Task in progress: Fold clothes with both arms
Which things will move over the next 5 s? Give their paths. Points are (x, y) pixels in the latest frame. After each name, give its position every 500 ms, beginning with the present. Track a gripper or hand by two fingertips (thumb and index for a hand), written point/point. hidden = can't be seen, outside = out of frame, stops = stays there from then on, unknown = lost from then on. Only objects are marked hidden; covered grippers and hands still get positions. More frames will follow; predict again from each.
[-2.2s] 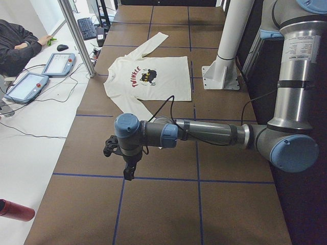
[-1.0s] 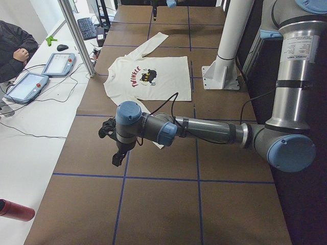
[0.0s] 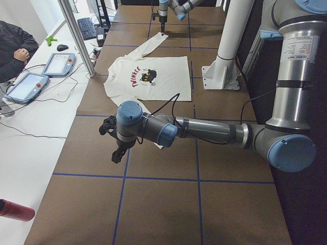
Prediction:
robot's right gripper: (163, 36)/(163, 32) (163, 37)/(163, 33) (163, 38)/(163, 34) (162, 36)/(162, 36) (159, 35)/(159, 34) (145, 37)/(145, 37) (127, 41)/(127, 41) (128, 68)/(128, 68) (131, 79)/(131, 79) (133, 84)/(133, 81) (132, 79)/(134, 74)

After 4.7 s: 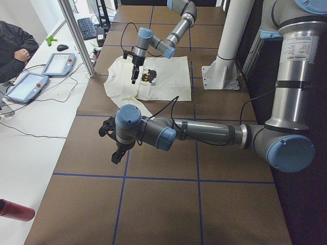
human hand on the left: (26, 50)/(29, 53) (26, 50)/(29, 53) (26, 50)/(29, 53) (26, 50)/(29, 53) (26, 50)/(29, 53) (26, 50)/(29, 53) (26, 50)/(29, 53) (26, 50)/(27, 52) (26, 50)/(25, 50) stops
robot's left gripper: (119, 160)/(130, 145) (123, 152)/(127, 137) (141, 138)/(139, 124) (154, 139)/(149, 127) (163, 144)/(157, 132) (167, 146)/(162, 135) (168, 146)/(164, 136) (167, 145)/(165, 140) (166, 142)/(166, 141) (166, 132)/(166, 132) (152, 108)/(152, 108)
robot's right gripper: (133, 84)/(133, 80) (132, 72)/(134, 66) (134, 52)/(135, 46) (138, 38)/(139, 33) (138, 35)/(139, 31) (138, 35)/(139, 31) (138, 35)/(139, 30) (138, 35)/(139, 30) (138, 35)/(139, 30) (139, 34)/(140, 29) (143, 32)/(144, 28)

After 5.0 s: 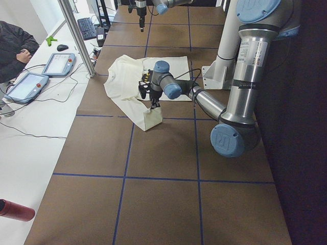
human hand on the left: (25, 51)/(22, 50) (30, 45)/(27, 43) (34, 39)/(31, 37) (34, 34)/(31, 31) (30, 29)/(27, 27) (25, 25)/(22, 23) (19, 22)/(15, 20) (13, 18)/(9, 17) (7, 15)/(3, 14) (23, 36)/(20, 34) (23, 43)/(21, 44)
human hand on the right: (26, 52)/(30, 54) (29, 46)/(33, 47) (32, 39)/(35, 41) (33, 39)/(37, 40) (33, 44)/(36, 45) (33, 49)/(36, 51) outside outside outside (31, 52)/(35, 53) (27, 47)/(31, 49)
robot's left gripper: (153, 110)/(153, 110) (134, 83)/(134, 83) (125, 50)/(125, 50) (129, 45)/(128, 45) (130, 47)/(130, 46) (134, 55)/(132, 46) (137, 69)/(136, 58) (141, 79)/(142, 69) (141, 78)/(143, 68) stops
robot's right gripper: (142, 32)/(143, 28) (148, 30)/(149, 25) (150, 28)/(151, 23) (150, 28)/(151, 23) (150, 28)/(151, 23) (150, 28)/(151, 24) (153, 34)/(154, 29) (167, 49)/(169, 43) (182, 59)/(184, 53) (186, 60)/(188, 55) (185, 60)/(186, 55)

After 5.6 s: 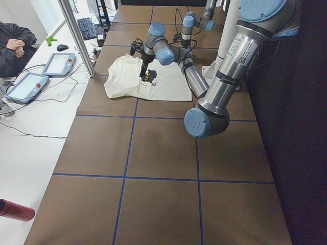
robot's left gripper: (141, 77)/(144, 67) (141, 77)/(144, 67) (141, 77)/(144, 67) (141, 77)/(144, 66) (141, 76)/(144, 66) (148, 79)/(149, 68) (170, 85)/(167, 75) (185, 90)/(180, 81) (192, 99)/(187, 91) (193, 100)/(188, 93) (192, 101)/(187, 94)
robot's right gripper: (184, 59)/(184, 57) (184, 59)/(184, 58) (184, 59)/(185, 57) (185, 59)/(186, 58) (185, 59)/(186, 58) (184, 57)/(184, 57) (179, 52)/(180, 52) (177, 49)/(177, 49) stops

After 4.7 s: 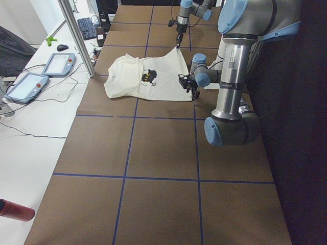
cream long-sleeve printed shirt: (148, 77) (148, 77) (148, 77) (148, 77) (148, 77) (148, 76) (149, 75) (151, 75) (154, 75) (157, 76) (158, 77)
robot's left gripper: (193, 100)/(188, 93) (192, 102)/(187, 95) (191, 102)/(186, 96) (191, 103)/(187, 98) (190, 102)/(188, 99) (189, 100)/(189, 100) (189, 93)/(189, 93) (192, 85)/(192, 85) (200, 80)/(200, 80) (204, 77)/(204, 76) (194, 77)/(194, 76)
robot's right gripper: (178, 49)/(178, 49) (178, 49)/(178, 49) (178, 49)/(178, 48) (178, 49)/(178, 48) (178, 49)/(178, 48) (178, 49)/(178, 48) (179, 48)/(179, 48) (186, 45)/(186, 45) (195, 44)/(195, 44) (196, 44)/(196, 43) (184, 42)/(184, 42)

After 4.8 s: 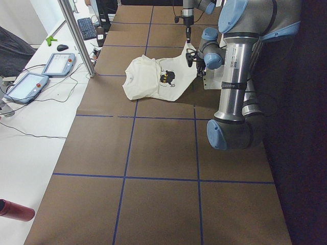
cream long-sleeve printed shirt: (159, 77) (156, 77) (152, 78) (150, 78) (148, 78) stops
robot's left gripper: (198, 76)/(198, 76) (186, 80)/(185, 79) (170, 82)/(170, 81) (156, 82)/(156, 82) (143, 87)/(143, 87) (134, 92)/(134, 92) (131, 95)/(131, 95) (130, 96)/(129, 89) (131, 92)/(130, 82) (134, 88)/(133, 78) (135, 86)/(133, 76)
robot's right gripper: (189, 43)/(189, 43) (176, 42)/(176, 42) (166, 42)/(166, 42) (155, 42)/(155, 42) (144, 46)/(144, 46) (138, 49)/(138, 49) (135, 53)/(135, 53) (133, 55)/(136, 53) (139, 55)/(143, 51) (157, 57)/(160, 53) (163, 58)/(165, 53)

